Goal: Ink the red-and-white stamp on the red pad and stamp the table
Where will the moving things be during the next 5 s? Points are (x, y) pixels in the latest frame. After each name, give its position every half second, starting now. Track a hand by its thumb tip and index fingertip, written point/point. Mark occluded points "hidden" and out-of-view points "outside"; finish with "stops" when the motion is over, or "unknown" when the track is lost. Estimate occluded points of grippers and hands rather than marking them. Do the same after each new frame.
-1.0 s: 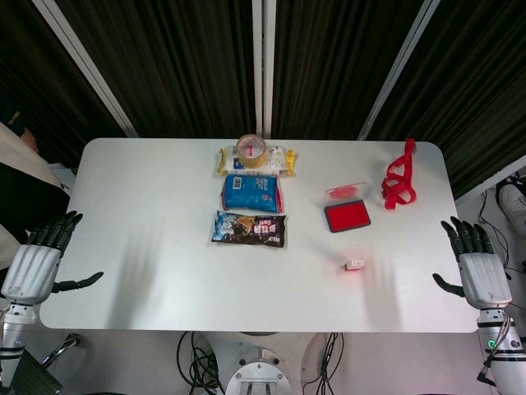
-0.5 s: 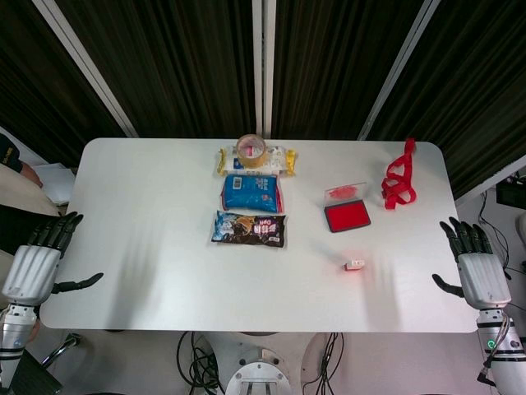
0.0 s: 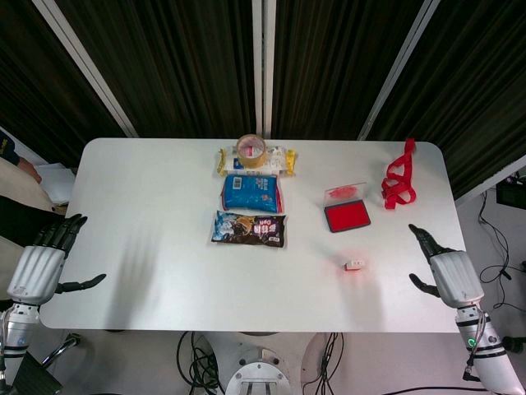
red-and-white stamp: (354, 265) (354, 265) (354, 265) (354, 265) (354, 265) (354, 265) (354, 259) (353, 236) (351, 212) stops
left robot hand: (106, 275)/(87, 217) (101, 277)/(81, 220) (95, 277)/(75, 221) (94, 277)/(75, 221) (93, 276)/(74, 220) (91, 276)/(72, 220) (90, 276)/(71, 220) (90, 276)/(71, 219) stops
right robot hand: (409, 275)/(409, 225) (376, 273)/(365, 229) (358, 269)/(350, 245) (358, 269)/(353, 249) (356, 267)/(351, 253) (355, 267)/(350, 255) (354, 263)/(351, 251) (352, 240)/(349, 228) (349, 217)/(345, 204) stops
human hand: (38, 175)/(40, 183) (52, 152)/(50, 160) (59, 161)/(54, 170) (50, 182)/(46, 191) (48, 171)/(44, 179) (53, 163)/(49, 171) (51, 175)/(47, 184) (46, 178)/(42, 187) (48, 172)/(45, 180) (53, 172)/(49, 180) (50, 175)/(46, 183)

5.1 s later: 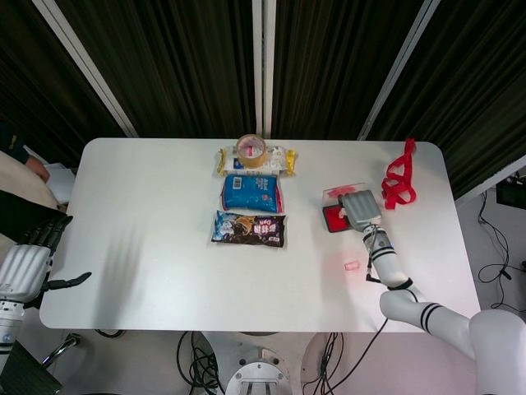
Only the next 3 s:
red-and-white stamp: (348, 212) (354, 221) (362, 261) (357, 263) stops
right robot hand: (346, 216)/(341, 204) (353, 226)/(350, 213) (362, 265)/(358, 253) (356, 267)/(352, 256) stops

